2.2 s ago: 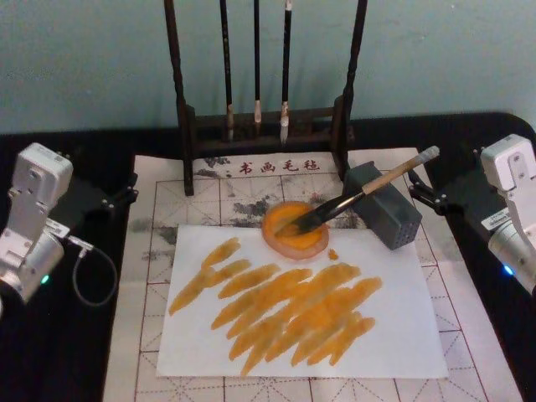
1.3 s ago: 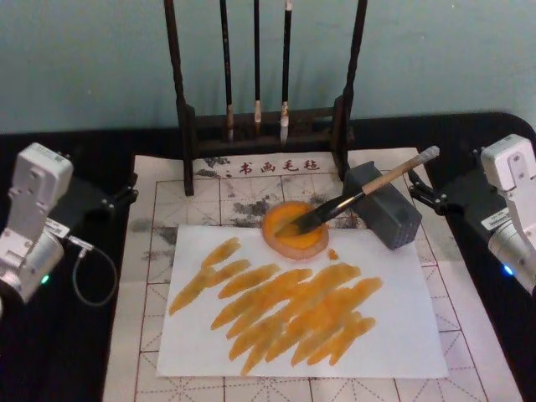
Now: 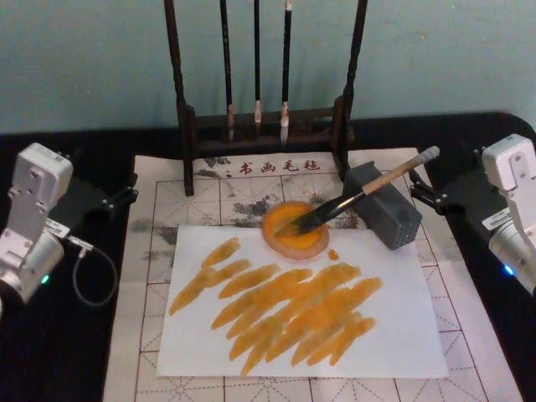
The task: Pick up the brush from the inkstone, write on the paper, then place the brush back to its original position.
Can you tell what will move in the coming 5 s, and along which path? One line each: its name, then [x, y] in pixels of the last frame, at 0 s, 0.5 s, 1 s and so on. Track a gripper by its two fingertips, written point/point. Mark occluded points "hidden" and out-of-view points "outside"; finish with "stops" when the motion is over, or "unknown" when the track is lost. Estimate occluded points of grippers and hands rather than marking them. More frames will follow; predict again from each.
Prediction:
robot's right gripper: [413, 170]/[462, 143] [422, 165]/[472, 142] [420, 167]/[462, 160] [415, 166]/[445, 173] [416, 155]/[434, 173] [410, 148]/[422, 169] [404, 146]/[415, 168] [405, 146]/[415, 168] [405, 146]/[416, 168] [405, 147]/[414, 167] [408, 153]/[412, 162]

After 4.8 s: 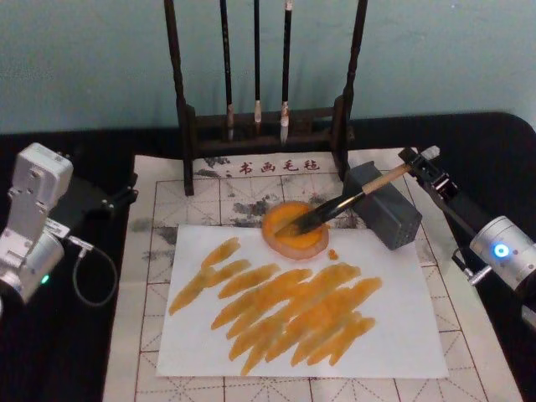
large calligraphy brush with wooden handle: [356, 195] [357, 195] [357, 195] [358, 193] [358, 183] [345, 175] [316, 176] [288, 192] [271, 212] [256, 231] [243, 243]
robot's right gripper: [406, 150]/[413, 164] [410, 156]/[412, 160] [410, 156]/[412, 160] [411, 155]/[413, 160] [415, 146]/[415, 151] [400, 134]/[401, 139] [369, 125]/[371, 129] [331, 137]/[333, 140] [311, 152]/[313, 154] [292, 166]/[295, 168] [276, 173]/[279, 175]

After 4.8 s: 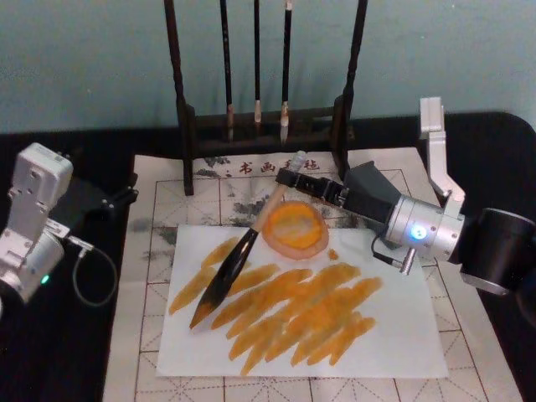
large calligraphy brush with wooden handle: [247, 240] [237, 246] [235, 250] [238, 247] [247, 238] [261, 225] [273, 211] [283, 197] [295, 183] [312, 171] [332, 167]
robot's right gripper: [282, 172]/[284, 173] [269, 176]/[271, 177] [264, 183]/[267, 184] [268, 180]/[271, 181] [279, 174]/[282, 175] [295, 162]/[298, 164] [309, 149]/[312, 152] [319, 140]/[322, 143] [338, 127]/[341, 130] [354, 119]/[357, 123] [383, 115]/[386, 119]

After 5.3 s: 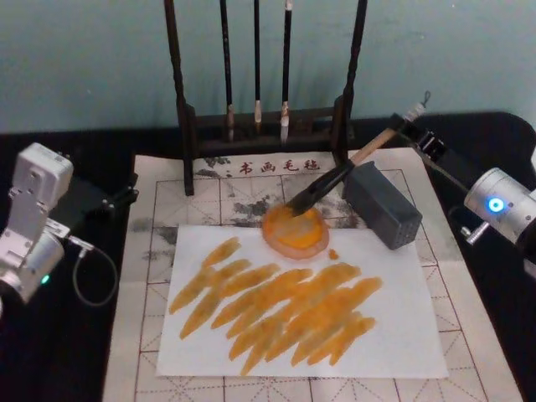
large calligraphy brush with wooden handle: [344, 168] [349, 178] [348, 183] [347, 187] [348, 189] stops
robot's right gripper: [394, 118]/[397, 122] [399, 128]/[402, 132] [395, 137]/[398, 141] [394, 142]/[397, 146] [398, 147]/[401, 151] [398, 148]/[401, 152] [398, 147]/[401, 152] [393, 141]/[403, 156] [391, 137]/[407, 161] [391, 137]/[407, 161] [398, 141]/[419, 162]

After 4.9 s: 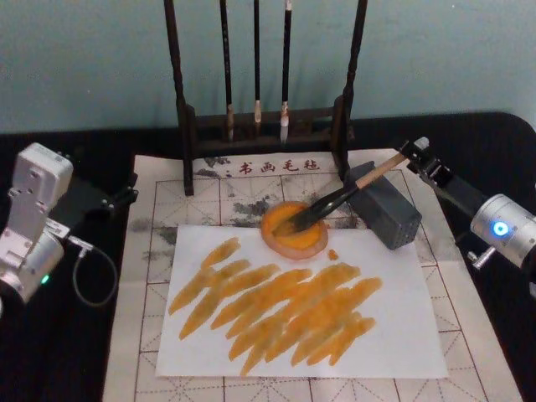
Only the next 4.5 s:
robot's right gripper: [396, 138]/[414, 161] [413, 149]/[442, 161] [420, 180]/[462, 175] stops

